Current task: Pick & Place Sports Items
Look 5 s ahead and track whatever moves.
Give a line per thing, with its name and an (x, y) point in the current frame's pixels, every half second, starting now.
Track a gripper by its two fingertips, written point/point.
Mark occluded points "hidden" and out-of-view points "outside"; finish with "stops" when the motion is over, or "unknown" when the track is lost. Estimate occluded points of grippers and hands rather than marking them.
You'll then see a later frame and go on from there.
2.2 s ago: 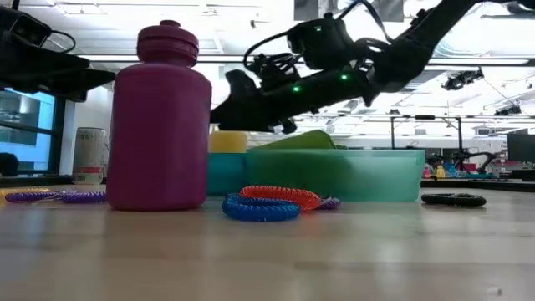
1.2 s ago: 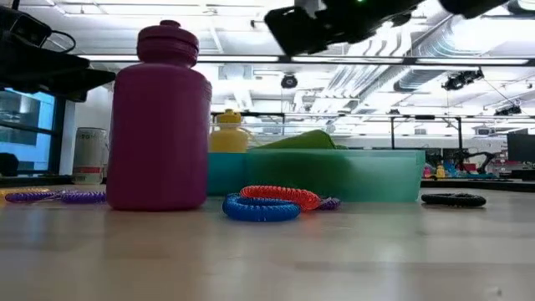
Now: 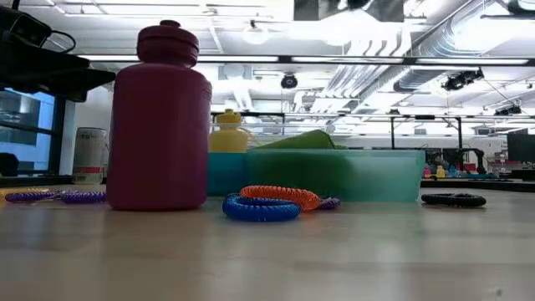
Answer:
right gripper: outside (216, 14)/(236, 28) (218, 14)/(238, 28) (206, 4)/(220, 20) (181, 1)/(202, 37) (175, 2)/(201, 47) (168, 1)/(196, 45) (153, 8)/(188, 50) (137, 19)/(180, 57) (120, 30)/(173, 64) (116, 35)/(169, 65)

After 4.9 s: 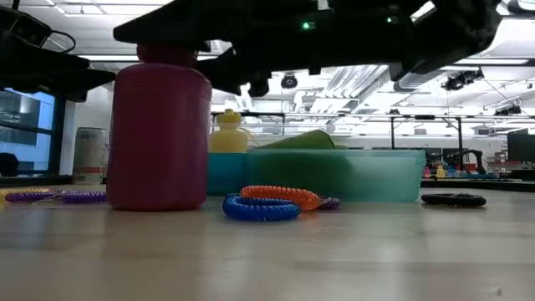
magenta water bottle: (160, 124) (161, 124) (164, 122) (160, 60) (222, 0) (283, 20) (297, 61) (303, 91) (304, 115) (304, 134) (304, 134)
right gripper: (115, 33)/(171, 66) (123, 43)/(159, 61) (123, 38)/(155, 54) (134, 0)/(163, 2) outside outside (292, 52)/(308, 54) (286, 60)/(305, 63) (276, 75)/(300, 78) (266, 83)/(294, 86) (260, 65)/(290, 67)

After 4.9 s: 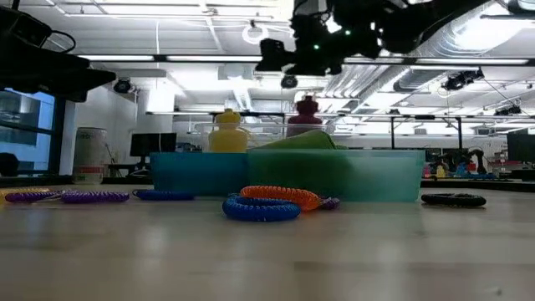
orange coil wristband: (280, 198) (280, 198) (280, 198) (280, 198) (280, 198) (280, 198) (280, 198) (280, 198) (280, 199) (281, 201) (273, 181)
blue coil wristband: (261, 208) (261, 208) (261, 208) (261, 208) (261, 208) (261, 208) (261, 208) (261, 208) (257, 208) (238, 209) (223, 210)
right gripper: (256, 69)/(285, 72) (279, 50)/(309, 46) (291, 15)/(297, 40) (314, 9)/(307, 40) (296, 53)/(281, 84) (286, 144)/(282, 141) (285, 159)/(281, 156) (269, 151)/(263, 147) (276, 178)/(271, 174) (282, 203)/(273, 197) (278, 186)/(271, 181)

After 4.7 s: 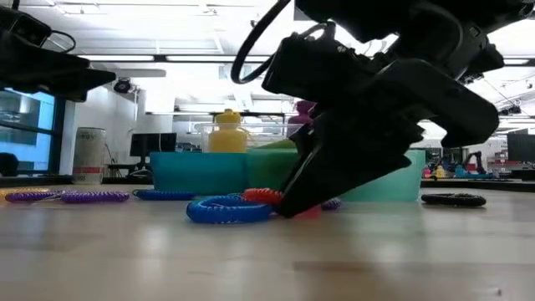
orange coil wristband: (282, 202) (265, 163) (230, 27) (202, 11) (191, 52) (193, 127) hidden hidden hidden hidden hidden
blue coil wristband: (229, 210) (218, 211) stops
right gripper: (284, 215)/(274, 208) (273, 160)/(269, 156) (236, 22)/(236, 24) (205, 5)/(207, 9) (189, 50)/(191, 52) (190, 125)/(193, 127) (192, 128)/(202, 133) (189, 114)/(205, 123) (204, 73)/(213, 87) (224, 48)/(220, 68) (230, 50)/(223, 69)

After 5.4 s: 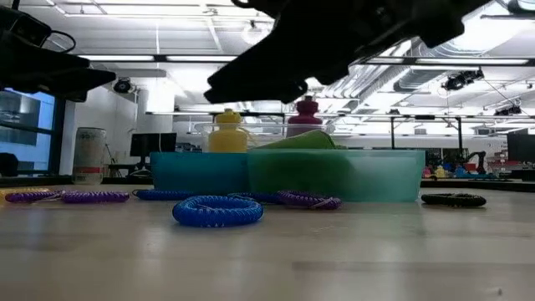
blue coil wristband: (217, 211) (217, 211) (217, 211) (216, 204) (208, 156) (193, 85) (200, 99) (207, 114) (209, 125) hidden hidden
right gripper: (208, 80)/(205, 96) (207, 107)/(206, 120) (210, 203)/(210, 197) (198, 199)/(201, 195) (203, 147)/(205, 144) (187, 84)/(190, 86) (196, 97)/(199, 99) (206, 111)/(209, 113) (208, 117)/(217, 121) (209, 107)/(228, 113) (231, 75)/(249, 85)

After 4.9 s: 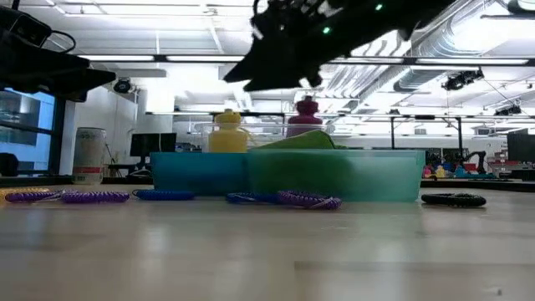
purple coil wristband: (308, 200) (308, 200) (308, 200) (308, 200) (308, 200) (307, 200) (303, 201) (302, 200) (300, 199) (293, 192) (271, 162)
translucent green bin: (336, 176) (336, 176) (336, 176) (336, 176) (336, 176) (349, 169) (407, 139) (425, 138) (425, 150) (424, 161) (419, 164)
green cloth: (301, 161) (301, 161) (301, 161) (301, 161) (301, 161) (315, 158) (372, 146) (386, 145) (391, 151) (394, 157) (394, 161)
black coil wristband: (453, 200) (453, 200) (453, 200) (453, 200) (453, 200) (458, 200) (478, 201) stops
right gripper: (224, 79)/(244, 89) (258, 56)/(268, 72) (265, 92)/(270, 110) (275, 137)/(285, 149) (283, 136)/(293, 151) (286, 187)/(294, 191) (277, 205)/(286, 207) (280, 205)/(288, 207) (285, 205)/(292, 208) (284, 198)/(290, 201) (259, 161)/(265, 165)

